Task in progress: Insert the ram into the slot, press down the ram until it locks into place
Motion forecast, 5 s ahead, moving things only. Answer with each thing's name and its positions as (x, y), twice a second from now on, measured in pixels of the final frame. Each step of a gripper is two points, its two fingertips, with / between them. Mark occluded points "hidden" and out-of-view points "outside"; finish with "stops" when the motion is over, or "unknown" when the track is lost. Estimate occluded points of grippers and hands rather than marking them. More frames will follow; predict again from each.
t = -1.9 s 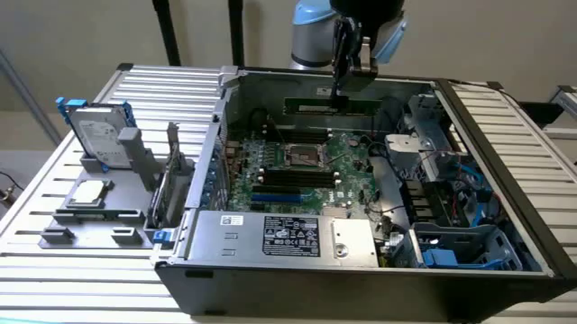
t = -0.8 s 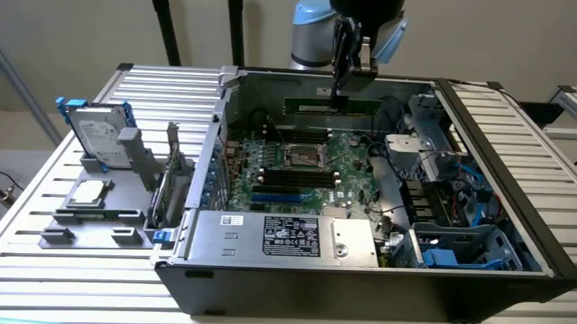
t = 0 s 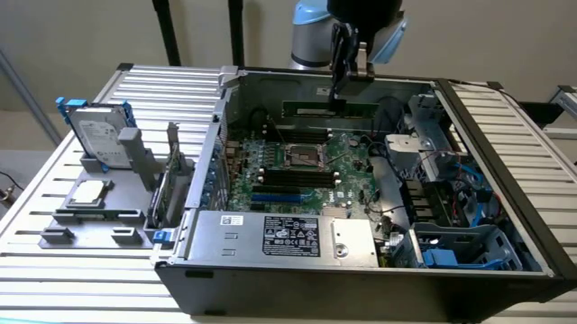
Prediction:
green RAM stick: (330, 110) (325, 112) (319, 115) (314, 117) (310, 120) (308, 123) (306, 127) (305, 131) (305, 135) (305, 138) (305, 142)
gripper: (336, 101)/(337, 102) (330, 104)/(330, 105) (324, 106)/(324, 107) (319, 108)/(319, 109) (316, 111)/(317, 112) (314, 115)/(314, 116) (312, 119)/(312, 120) (311, 123)/(311, 124) (310, 127)/(311, 128) (310, 131)/(310, 132) (309, 135)/(309, 136)

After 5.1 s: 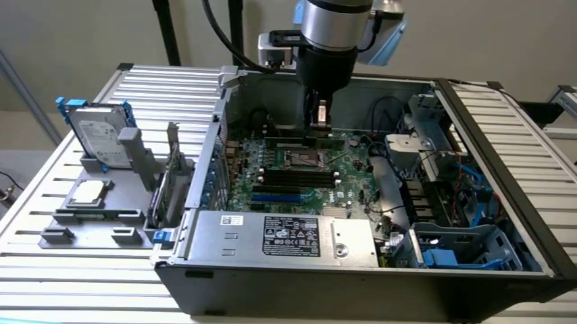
green RAM stick: (305, 143) (304, 147) (303, 151) (302, 156) (302, 160) (301, 164) (301, 167) (300, 170) stops
gripper: (309, 136)/(309, 137) (308, 140)/(308, 141) (307, 144)/(307, 145) (306, 148)/(306, 149) (305, 151)/(305, 152) (304, 155)/(304, 156) (304, 158)/(304, 159) (303, 161)/(303, 162) stops

